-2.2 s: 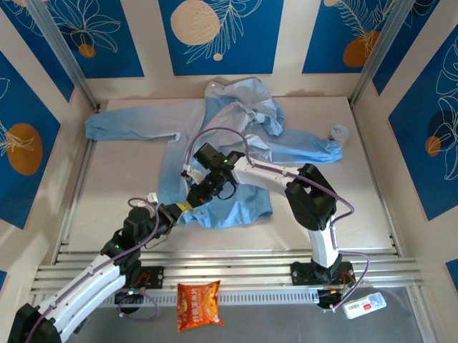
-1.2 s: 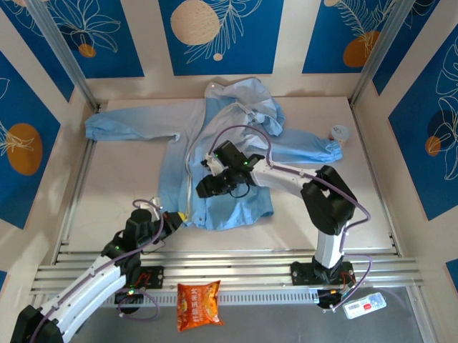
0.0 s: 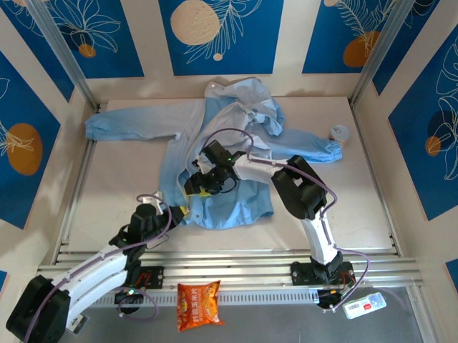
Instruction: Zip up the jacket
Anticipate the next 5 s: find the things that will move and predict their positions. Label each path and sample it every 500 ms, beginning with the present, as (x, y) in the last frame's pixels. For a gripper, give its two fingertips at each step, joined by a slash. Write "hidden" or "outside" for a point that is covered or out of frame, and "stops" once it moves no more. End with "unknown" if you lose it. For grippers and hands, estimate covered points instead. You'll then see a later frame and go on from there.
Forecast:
robot's left gripper: (183, 210)/(183, 210) (183, 208)/(183, 208) (186, 211)/(186, 211) (186, 211)/(186, 211) (187, 212)/(187, 212) (187, 212)/(187, 212) (187, 213)/(187, 213) (182, 224)/(182, 224) stops
robot's right gripper: (186, 195)/(198, 195) (193, 194)/(194, 194) (197, 196)/(197, 196) (207, 181)/(215, 180) (187, 203)/(190, 200) (191, 207)/(194, 205) (190, 212)/(194, 210) (191, 215)/(196, 212) (194, 211)/(196, 211) (183, 214)/(187, 212) (186, 219)/(193, 218)

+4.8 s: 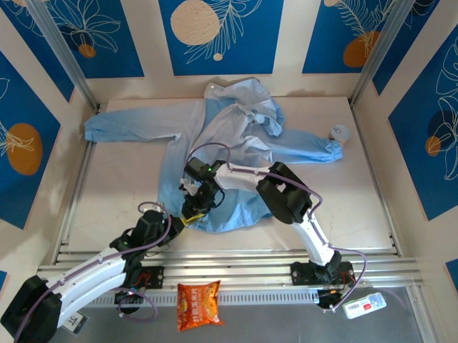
robot's left gripper: (183, 223)/(183, 223) (183, 224)/(183, 224) (183, 224)/(183, 224) (182, 223)/(182, 223) (183, 221)/(183, 221) (185, 222)/(185, 222) (184, 218)/(184, 218) (182, 215)/(182, 215) (179, 216)/(179, 216) (178, 218)/(178, 218) (172, 221)/(172, 221)
robot's right gripper: (187, 220)/(192, 219) (185, 220)/(192, 219) (186, 220)/(189, 220) (186, 220)/(186, 220) (187, 214)/(187, 214) (189, 209)/(189, 209) (191, 192)/(191, 192) (194, 174)/(194, 174) (192, 163)/(192, 163) (194, 162)/(194, 162) (204, 134)/(204, 134)

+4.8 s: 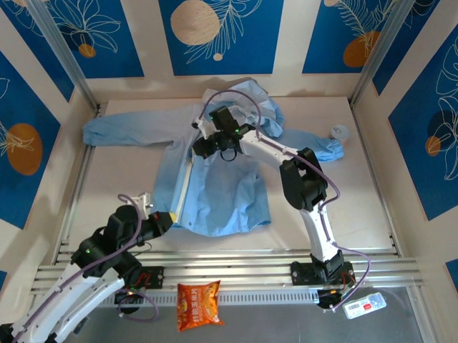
light blue jacket: (213, 155) (212, 159) (211, 161) stops
robot's left gripper: (173, 216)/(173, 216) (171, 225)/(171, 225) (172, 233)/(172, 233) (172, 234)/(172, 234) (173, 234)/(173, 234) (174, 236)/(174, 236) (177, 234)/(177, 234) (170, 236)/(170, 236) stops
robot's right gripper: (195, 150)/(195, 150) (201, 135)/(202, 135) (179, 170)/(181, 169) (185, 172)/(190, 169) (185, 175)/(192, 172) (183, 181)/(190, 177) (188, 181)/(188, 181) (195, 175)/(195, 175) (202, 171)/(202, 171) (192, 173)/(197, 172) (190, 174)/(195, 170)

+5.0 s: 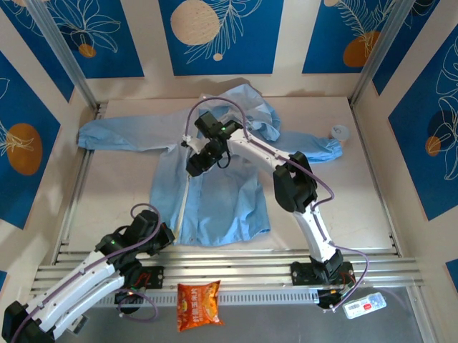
robot's right gripper: (190, 175)/(195, 170) (187, 187)/(194, 182) (188, 187)/(195, 182) (191, 185)/(195, 181) (192, 185)/(196, 181) (192, 180)/(192, 179) (195, 167)/(195, 167) (179, 168)/(182, 165) (182, 181)/(188, 177) (183, 183)/(188, 179) (187, 188)/(191, 183)

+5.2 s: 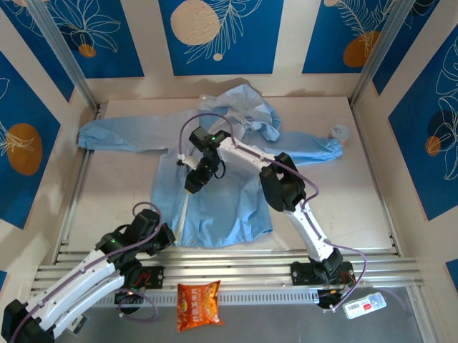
robot's left gripper: (173, 238)/(173, 238) (174, 238)/(174, 238) (175, 238)/(175, 238) (175, 237)/(175, 237) (175, 238)/(175, 238) (175, 238)/(175, 238) (175, 238)/(175, 238) (175, 238)/(175, 238) (173, 238)/(173, 238) (172, 230)/(172, 230) (168, 229)/(168, 229)
robot's right gripper: (189, 192)/(194, 186) (192, 185)/(195, 177) (194, 191)/(193, 181) (199, 190)/(197, 180) (193, 180)/(192, 170) (194, 188)/(193, 179) (190, 188)/(190, 180) (189, 184)/(189, 184) (194, 180)/(194, 180) (193, 165)/(193, 165) (203, 144)/(203, 144)

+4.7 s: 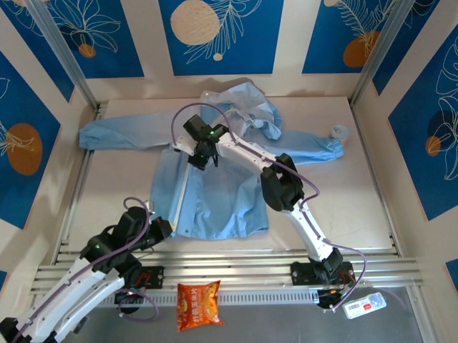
robot's left gripper: (171, 228)/(171, 228) (167, 230)/(167, 230) (163, 234)/(163, 234) (159, 233)/(159, 233) (156, 231)/(156, 231) (153, 229)/(153, 229) (157, 227)/(157, 227) (156, 211)/(165, 205) (144, 175)/(160, 169) (139, 167)/(161, 165) (145, 162)/(170, 163)
robot's right gripper: (195, 160)/(195, 160) (210, 134)/(210, 134) (221, 120)/(221, 120) (240, 107)/(240, 107) (247, 102)/(247, 102) (260, 94)/(260, 94) (264, 93)/(264, 93) (263, 92)/(276, 82) (249, 93)/(264, 81) (258, 121)/(276, 109) (280, 143)/(305, 138)

